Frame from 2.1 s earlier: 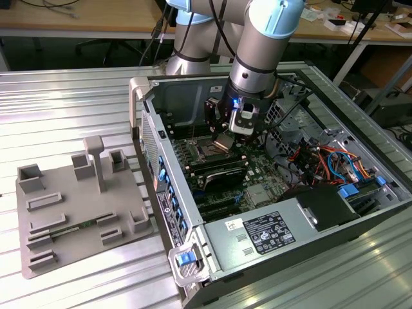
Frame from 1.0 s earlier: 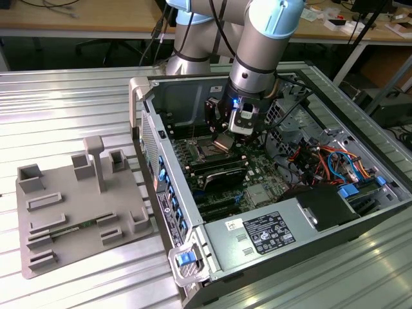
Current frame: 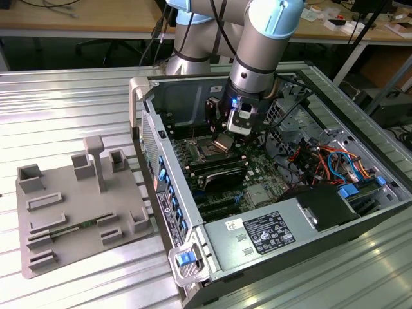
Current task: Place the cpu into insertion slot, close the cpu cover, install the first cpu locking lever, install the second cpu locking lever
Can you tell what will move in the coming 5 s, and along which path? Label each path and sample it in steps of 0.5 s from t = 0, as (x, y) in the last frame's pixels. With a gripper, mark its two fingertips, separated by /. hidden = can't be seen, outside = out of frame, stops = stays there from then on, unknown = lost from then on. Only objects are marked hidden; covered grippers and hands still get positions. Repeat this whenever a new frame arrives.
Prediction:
square silver CPU: (224, 142) (224, 142) (224, 143) (222, 143) (219, 142) (216, 142) (215, 141) stops
gripper: (231, 149)/(216, 139) (231, 149)/(216, 139) (231, 150)/(216, 140) (230, 149)/(215, 139) (225, 148)/(210, 138) (223, 148)/(209, 138) (222, 149)/(208, 138) (222, 149)/(208, 138) (220, 148)/(208, 137) stops

